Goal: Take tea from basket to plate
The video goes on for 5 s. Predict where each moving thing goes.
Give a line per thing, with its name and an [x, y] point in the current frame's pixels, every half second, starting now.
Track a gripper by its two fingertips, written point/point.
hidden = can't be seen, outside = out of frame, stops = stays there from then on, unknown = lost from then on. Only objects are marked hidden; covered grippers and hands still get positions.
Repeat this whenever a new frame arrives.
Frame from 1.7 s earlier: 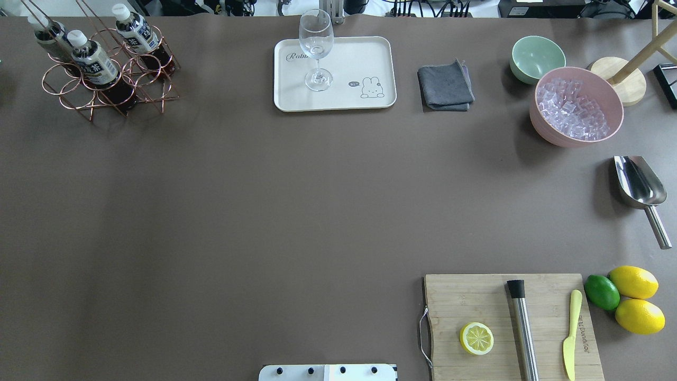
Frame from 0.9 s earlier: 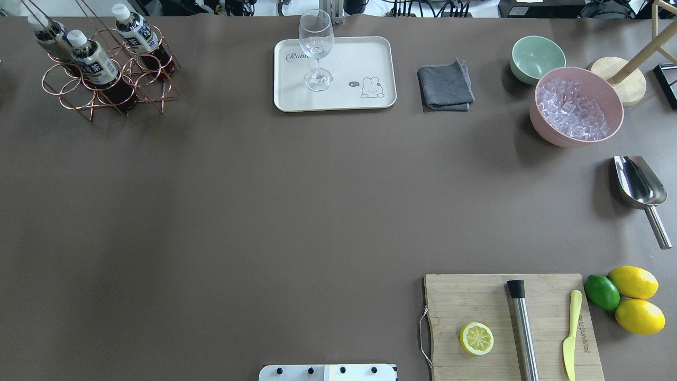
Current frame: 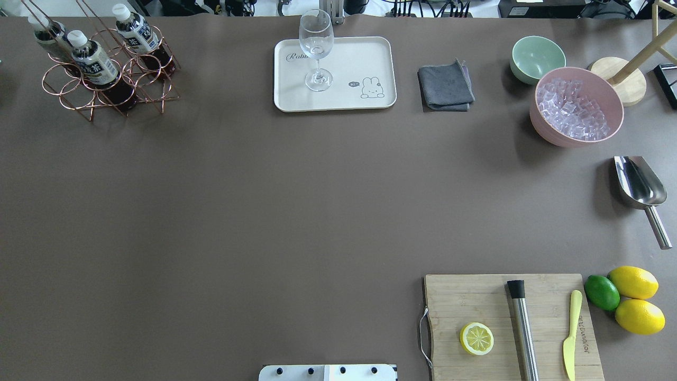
copper wire basket: [108, 68] [108, 68] [108, 68] [108, 68] [108, 68] [107, 67] [101, 70] [89, 79] [77, 87] [68, 101] [127, 137]
white-capped tea bottle: [144, 43] [144, 43] [144, 43] [144, 43] [144, 43] [143, 42] [139, 43] [130, 47] [121, 51] [115, 62] [180, 105]
white-capped tea bottle: [103, 73] [103, 73] [103, 73] [103, 73] [103, 73] [102, 72] [95, 74] [78, 81] [62, 89] [52, 105] [120, 148]
white-capped tea bottle: [61, 49] [61, 49] [61, 49] [61, 49] [61, 49] [61, 48] [54, 48] [37, 49] [20, 50] [11, 62] [81, 104]
robot's left gripper: outside outside outside outside outside/[41, 4] outside/[48, 4] outside outside outside outside [58, 48]/[55, 61]

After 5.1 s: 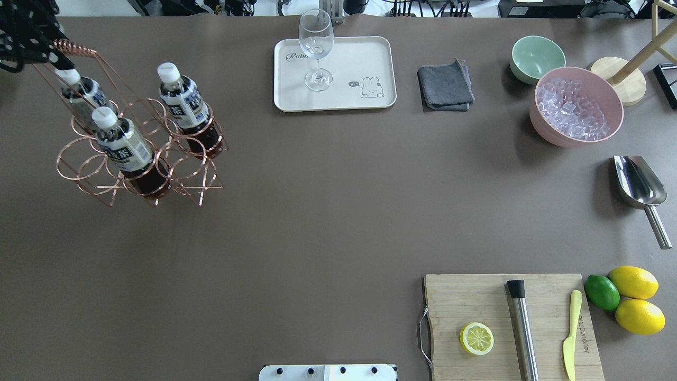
copper wire basket: [137, 143] [226, 178] [270, 200] [300, 215] [312, 220] [323, 218] [322, 219] [321, 217] [323, 215] [327, 210] [323, 214]
white-capped tea bottle: [191, 112] [276, 149] [318, 170] [346, 185] [356, 190] [367, 187] [368, 191] [366, 189] [364, 176] [362, 149] [364, 109]
white-capped tea bottle: [132, 155] [223, 191] [268, 214] [298, 230] [310, 236] [322, 233] [320, 234] [320, 233] [323, 230] [329, 225] [321, 232]
white-capped tea bottle: [93, 111] [183, 147] [226, 173] [253, 187] [263, 192] [274, 192] stops
robot's left gripper: [81, 59]/[77, 72] [188, 109]/[185, 122] [244, 138]/[242, 151] [284, 161]/[284, 174] [305, 165]/[305, 178] stops
robot's right gripper: outside outside [590, 149]/[635, 151] [500, 148]/[545, 160] [430, 138]/[473, 159] [371, 135]/[413, 158] [357, 155]/[395, 175] [356, 163]/[385, 178] [358, 166]/[375, 174] [360, 126]/[379, 138] [361, 66]/[380, 79]

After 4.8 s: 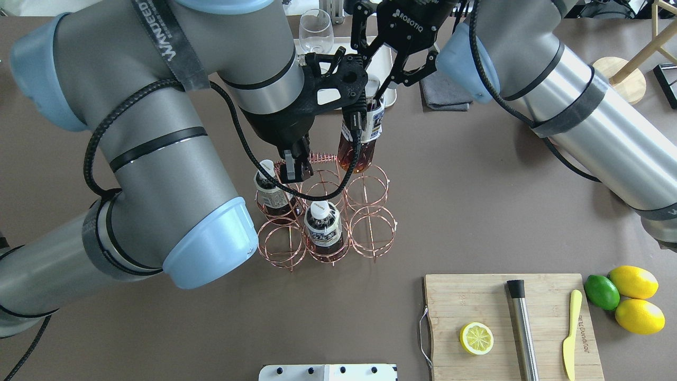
copper wire basket: [325, 212] [322, 213] [305, 202] [259, 179] [198, 155] [99, 134] [67, 124] [79, 104] [82, 86] [86, 68] [71, 61]
white-capped tea bottle: [362, 126] [373, 86] [382, 66] [376, 63] stops
white-capped tea bottle: [325, 231] [321, 231] [304, 218] [258, 195] [194, 171] [87, 148] [48, 135] [64, 112] [69, 93] [73, 74] [60, 64]
white-capped tea bottle: [273, 192] [271, 190] [252, 180] [204, 157] [139, 133] [35, 108] [10, 101] [23, 78] [29, 59] [35, 39] [21, 32]
robot's left gripper: [308, 163]/[308, 176] [308, 163]/[308, 176] [301, 152]/[301, 165] [244, 113]/[245, 127] [121, 77]/[121, 91] outside outside outside outside/[28, 1] outside outside
robot's right gripper: [358, 85]/[377, 98] [370, 41]/[388, 53] [384, 30]/[400, 38] [371, 32]/[387, 38] [368, 38]/[384, 42] [366, 29]/[382, 33] [364, 21]/[388, 27] [373, 8]/[417, 16] [468, 53]/[514, 54] [635, 143]/outside outside

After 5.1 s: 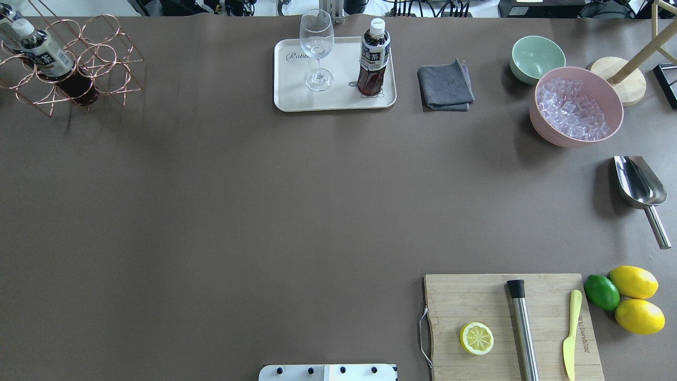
copper wire basket: [68, 60] [70, 61] [74, 58] [90, 57] [104, 61] [105, 63] stops
white-capped tea bottle: [56, 64] [57, 64] [63, 61] [78, 61] [94, 65] [96, 68] [98, 72] stops
white-capped tea bottle: [17, 32] [19, 33] [25, 29] [42, 28] [56, 35] [57, 38] [60, 42] stops

